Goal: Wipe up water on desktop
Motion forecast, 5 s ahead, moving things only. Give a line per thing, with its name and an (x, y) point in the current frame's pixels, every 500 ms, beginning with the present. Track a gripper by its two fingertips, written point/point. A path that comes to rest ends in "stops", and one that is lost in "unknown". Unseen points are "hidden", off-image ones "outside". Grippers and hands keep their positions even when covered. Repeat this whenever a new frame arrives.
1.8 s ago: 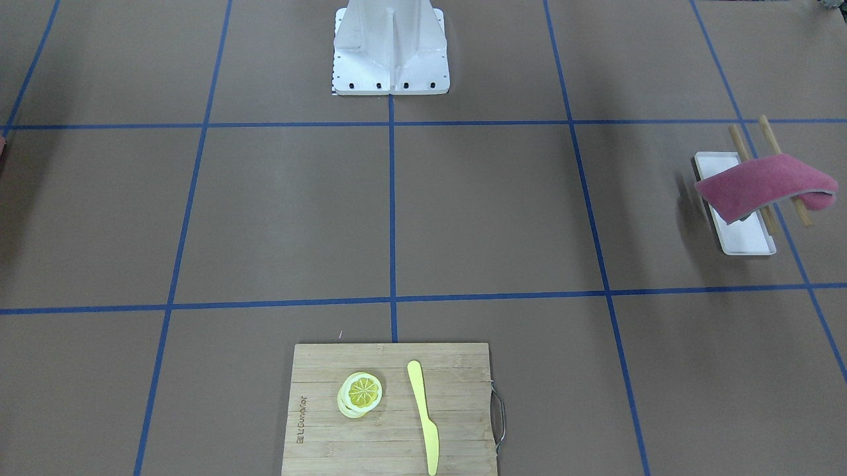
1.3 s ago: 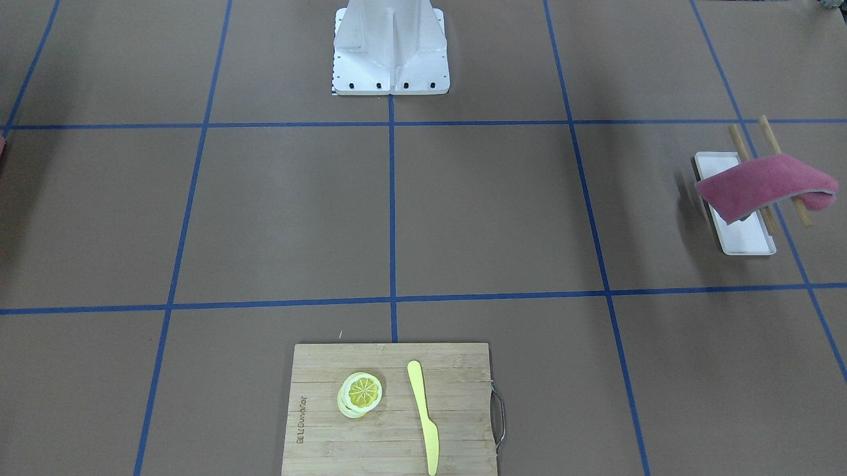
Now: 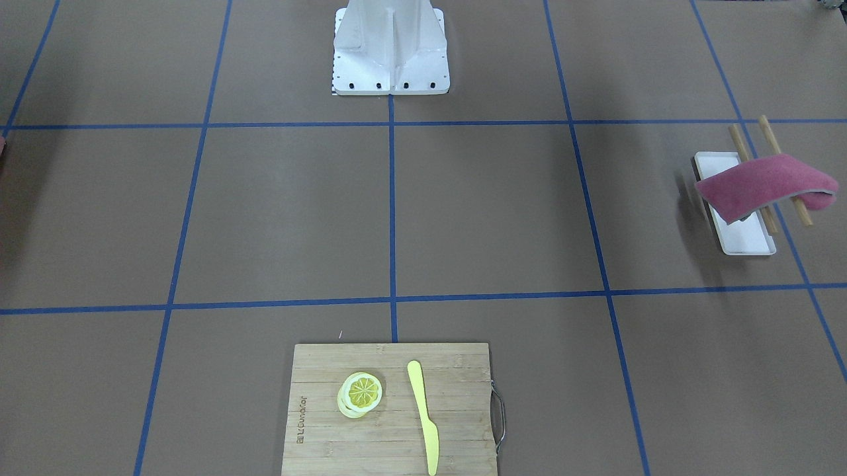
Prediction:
robot's left gripper: outside outside outside outside outside/(844, 197) (841, 177)/(802, 166) (829, 176)/(798, 168) (823, 189)/(802, 183) (820, 192)/(804, 187) (812, 191)/(809, 190) (820, 201)/(803, 196)

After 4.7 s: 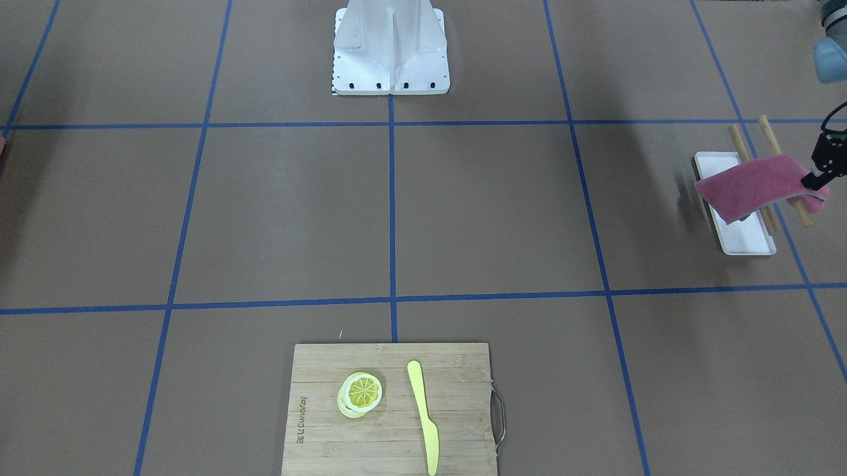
pink cloth: (761, 186) (760, 186) (759, 186) (756, 187) (753, 189) (749, 190) (739, 189) (728, 187) (709, 183) (659, 169) (609, 155)
robot's left gripper: (813, 193)/(807, 191) (831, 203)/(800, 193) (830, 204)/(797, 194) (819, 203)/(789, 194) (804, 201)/(797, 198) (801, 199)/(799, 198) (795, 195)/(793, 194) (789, 196)/(787, 196) (760, 191)/(758, 190) (690, 181)/(689, 180) (622, 166)/(620, 165)
robot's right gripper: outside outside outside outside outside outside outside outside outside outside (10, 174)/outside

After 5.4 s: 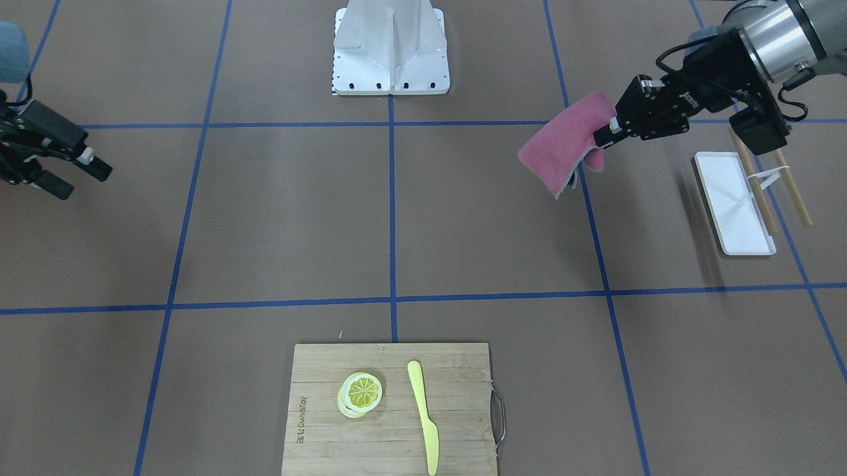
pink cloth: (566, 143) (507, 139) (457, 131) (424, 116) (396, 102) (395, 87) (395, 72) (395, 61) (396, 53) stops
robot's left gripper: (598, 148)/(597, 147) (542, 138)/(540, 137) (468, 134)/(467, 133) (433, 113)/(432, 111) (417, 98)/(415, 96) (414, 89)/(413, 88) (418, 72)/(417, 70) (422, 56)/(421, 54) (426, 44)/(425, 42) stops
robot's right gripper: (104, 176)/(68, 194) (235, 146)/(201, 171) (300, 103)/(266, 137) (348, 83)/(316, 121) (380, 69)/(350, 109) (383, 61)/(356, 102) (381, 63)/(357, 102) (377, 62)/(355, 99) (370, 55)/(350, 96) (368, 45)/(349, 90) (368, 45)/(350, 88)

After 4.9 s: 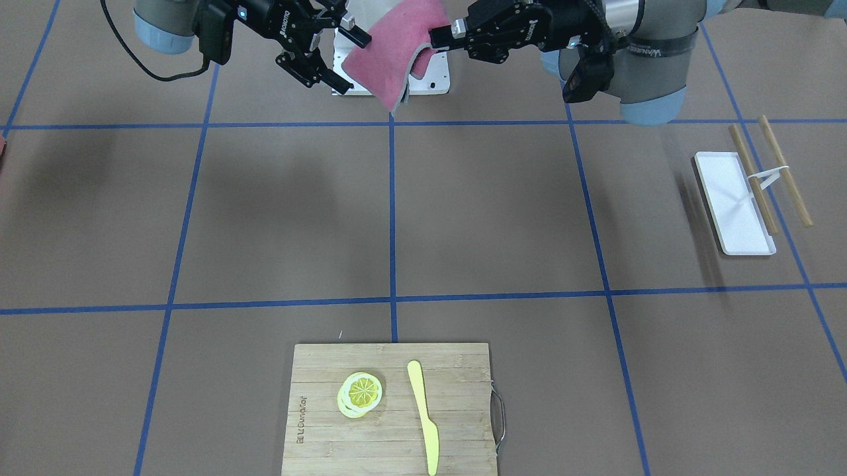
pink cloth: (394, 49) (398, 49) (402, 50) (391, 62) (366, 86) (340, 110) (384, 138) (366, 153) (347, 161) (335, 162) (323, 166)
robot's left gripper: (427, 43)/(427, 41) (428, 46)/(428, 44) (427, 46)/(427, 44) (428, 45)/(428, 42) (431, 54)/(431, 51) (452, 89)/(453, 52) (499, 118)/(497, 80) (586, 158)/(567, 120) (662, 199)/(627, 153) (769, 235)/(716, 194) outside/(808, 215)
robot's right gripper: (367, 45)/(349, 89) (369, 49)/(354, 85) (369, 59)/(365, 71) (369, 63)/(369, 64) (371, 61)/(371, 62) (368, 61)/(368, 61) (354, 70)/(354, 71) (331, 96)/(330, 97) (322, 105)/(322, 105) (317, 110)/(317, 110) (312, 119)/(312, 119)

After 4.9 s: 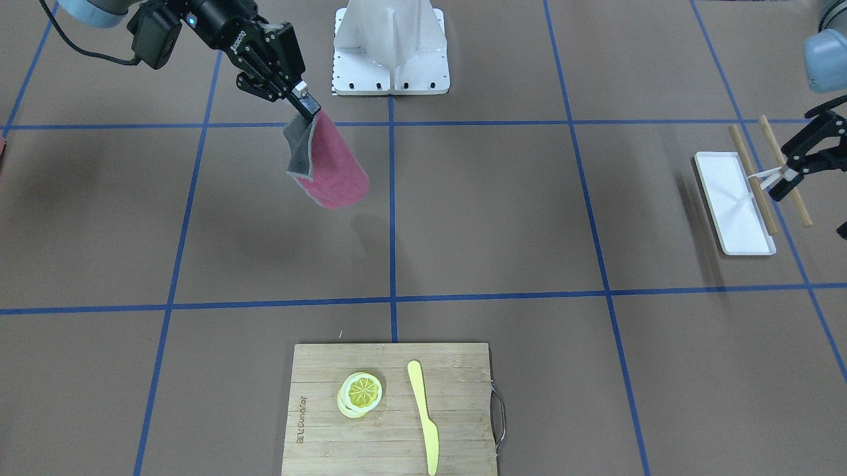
pink cloth: (326, 163) (316, 176) (305, 190) (292, 201) (287, 211) (301, 223) (313, 230) (323, 230) (333, 230) (279, 238) (209, 247)
robot's left gripper: outside/(784, 211) outside outside outside outside stops
robot's right gripper: (314, 115)/(314, 115) (293, 134)/(293, 134) (272, 154)/(272, 154) (264, 163)/(263, 163) (269, 184)/(268, 184) (295, 227)/(294, 227) (359, 218)/(358, 218) (413, 208)/(413, 208) (352, 214)/(351, 214) (253, 241)/(252, 241) (156, 247)/(156, 247)

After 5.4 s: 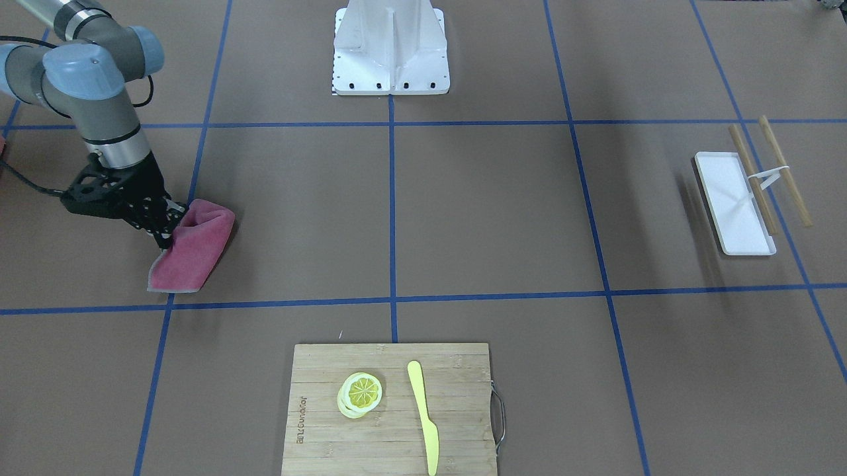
pink cloth: (193, 247) (262, 229) (332, 211) (353, 203) (327, 206) (300, 208) (236, 216) (149, 219) (44, 208) hidden hidden
robot's right gripper: (171, 245)/(171, 245) (303, 216)/(303, 216) (384, 189)/(384, 189) (424, 186)/(424, 186) (345, 181)/(345, 181) (258, 197)/(258, 197) (170, 214)/(170, 214) (94, 213)/(94, 213) outside outside outside

